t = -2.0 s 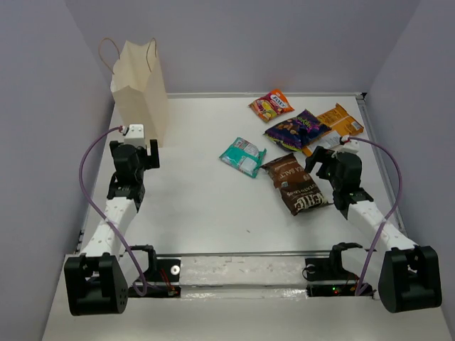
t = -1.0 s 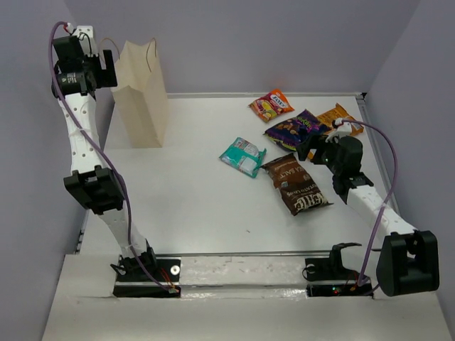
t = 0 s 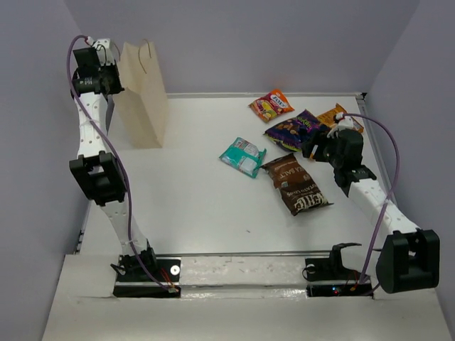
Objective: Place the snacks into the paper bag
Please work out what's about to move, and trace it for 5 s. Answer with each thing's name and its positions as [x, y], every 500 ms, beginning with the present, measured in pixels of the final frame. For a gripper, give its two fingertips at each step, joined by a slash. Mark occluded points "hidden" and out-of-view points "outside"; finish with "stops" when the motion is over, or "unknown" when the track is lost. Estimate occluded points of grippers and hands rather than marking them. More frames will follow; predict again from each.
beige paper bag: [142, 97] [154, 115] [177, 126] [179, 129] [179, 129] [179, 129] [179, 129] [179, 129] [178, 127] stops
teal snack packet: [243, 157] [243, 157] [242, 158] [239, 159] [226, 160] [233, 132] [217, 75] [176, 38] [174, 93] [176, 126] [176, 128]
robot's left gripper: [121, 86]/[121, 86] [139, 104]/[139, 104] [160, 116]/[160, 116] [163, 120]/[163, 120] [163, 122]/[163, 122] [162, 122]/[162, 122] stops
robot's right gripper: [300, 144]/[315, 146] [254, 143]/[270, 141] [245, 151]/[263, 151] [240, 156]/[258, 154] [238, 157]/[238, 157] [232, 129]/[232, 129] [226, 51]/[226, 51] [176, 48]/[176, 48] [179, 77]/[179, 77] [169, 83]/[180, 78] [254, 77]/[279, 75]

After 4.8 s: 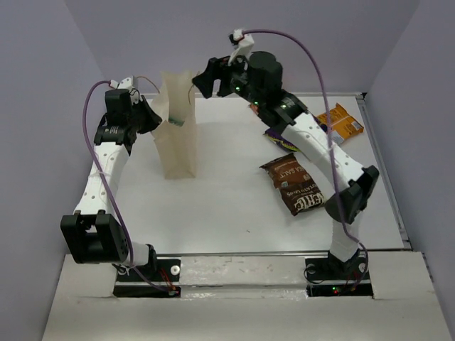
brown Kettle chips bag: [295, 185] [295, 185] [295, 185] [281, 160] [249, 60] [197, 39] [168, 69] [167, 91] [173, 105] [164, 107] [181, 108]
robot's left gripper: [161, 119]/[161, 119] [164, 118]/[164, 118] [165, 118]/[165, 118] [165, 118]/[165, 118] [165, 118]/[165, 118] [164, 117]/[164, 117] [164, 118]/[164, 118] [163, 117]/[163, 117] [158, 117]/[158, 117] [155, 116]/[155, 116] [153, 115]/[153, 115]
robot's right gripper: [193, 78]/[212, 71] [278, 175]/[302, 170] [278, 198]/[300, 191] [288, 182]/[288, 182] [255, 61]/[255, 61] [182, 49]/[182, 49] [171, 86]/[171, 86] [173, 101]/[179, 99] [190, 107]/[190, 107] [174, 102]/[196, 94] [192, 70]/[208, 66]

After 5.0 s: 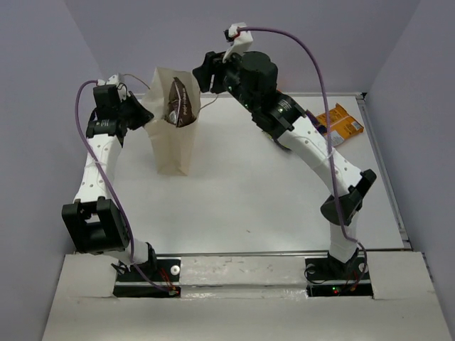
purple snack bag: [296, 131] [296, 131] [296, 131] [293, 131] [297, 128] [243, 45] [182, 47] [185, 55] [189, 74] [186, 87] [186, 98]
robot's right gripper: [192, 70]/[208, 66] [213, 82]/[233, 83] [309, 109]/[328, 123] [302, 125]/[316, 136] [306, 121]/[311, 124] [257, 30]/[263, 32] [180, 38]/[187, 37] [177, 49]/[185, 50] [178, 71]/[186, 72] [161, 88]/[181, 86] [155, 100]/[179, 85]

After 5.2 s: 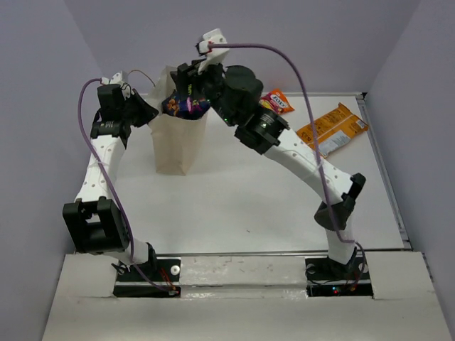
beige paper bag: [176, 120] [181, 122] [182, 121] [183, 119] [194, 130] [196, 138] [194, 138] [193, 138] [186, 137] stops
brown Kettle chips bag: hidden [182, 117] [182, 117] [182, 116] [190, 132] [190, 135] [189, 135] [188, 135] [182, 134] stops
purple snack bag: [187, 102] [200, 112] [199, 111] [198, 109] [208, 120] [212, 129] [211, 130] [210, 130] [204, 128] stops
large orange chips bag: [332, 131] [332, 131] [332, 131] [332, 131] [332, 131] [332, 131] [332, 131] [332, 131] [331, 130] [322, 116] [281, 43]
robot's left gripper: [158, 111]/[158, 111] [162, 111]/[162, 111] [162, 111]/[162, 111] [161, 109]/[161, 109] [158, 118]/[158, 118] [163, 121]/[163, 121] [160, 120]/[160, 120] [160, 120]/[160, 120] [150, 120]/[150, 120] stops
robot's right gripper: [170, 71]/[189, 62] [217, 73]/[241, 73] [224, 108]/[242, 109] [224, 98]/[224, 98] [213, 66]/[213, 66] [215, 89]/[236, 89] [302, 58]/[328, 67] [335, 149]/[350, 166] [329, 136]/[338, 147] [332, 126]/[332, 126] [295, 26]/[295, 26]

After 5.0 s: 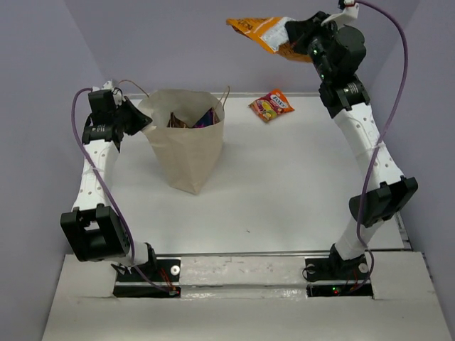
large orange chips bag: [278, 38] [212, 32] [183, 90] [180, 111] [182, 108] [184, 109] [185, 109] [183, 109] stops
Fox's candy packet: [272, 105] [272, 105] [272, 105] [272, 105] [272, 105] [272, 105] [272, 105] [272, 105] [273, 100] [277, 88] [252, 80]
robot's right gripper: [290, 21]/[290, 21] [192, 29]/[192, 29] [172, 83]/[172, 83] [200, 100]/[200, 100] [185, 116]/[199, 111] [175, 107]/[192, 94] [275, 55]/[292, 66] [275, 114]/[286, 126] [270, 110]/[273, 115] [276, 108]/[276, 108] [264, 21]/[264, 21]

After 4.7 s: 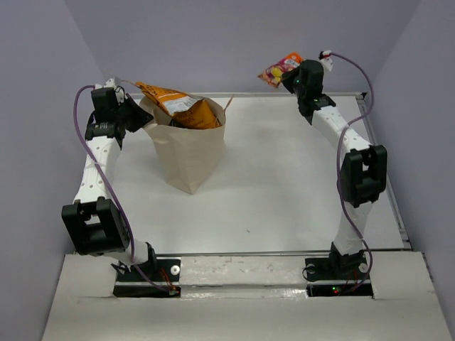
beige paper bag: [186, 139] [186, 139] [186, 139] [185, 140] [185, 140] [185, 140] [185, 140] [185, 140] [187, 138] [194, 133] [201, 128]
large orange chips bag: [181, 109] [180, 111] [179, 113] [179, 117] [179, 118] [179, 118] [179, 118] [179, 118] [180, 116] [185, 114] [189, 113]
Fox's candy packet: [282, 70] [226, 89] [178, 110] [180, 123] [182, 129] [183, 130] [183, 130] [183, 130] [184, 128] [191, 122] [198, 116]
robot's left gripper: [152, 116]/[152, 116] [153, 116]/[153, 116] [153, 116]/[153, 116] [154, 116]/[154, 116] [154, 116]/[154, 116] [154, 116]/[154, 116] [154, 116]/[154, 116] [154, 116]/[154, 116] [156, 116]/[156, 116] [164, 118]/[164, 118] [158, 109]/[174, 110]
robot's right gripper: [284, 74]/[284, 74] [204, 33]/[204, 33] [194, 115]/[194, 115] [185, 144]/[198, 126] [183, 73]/[208, 60] [205, 117]/[229, 117] [208, 124]/[230, 125] [232, 109]/[254, 112] [221, 119]/[221, 119] [211, 83]/[211, 83] [197, 80]/[197, 80]

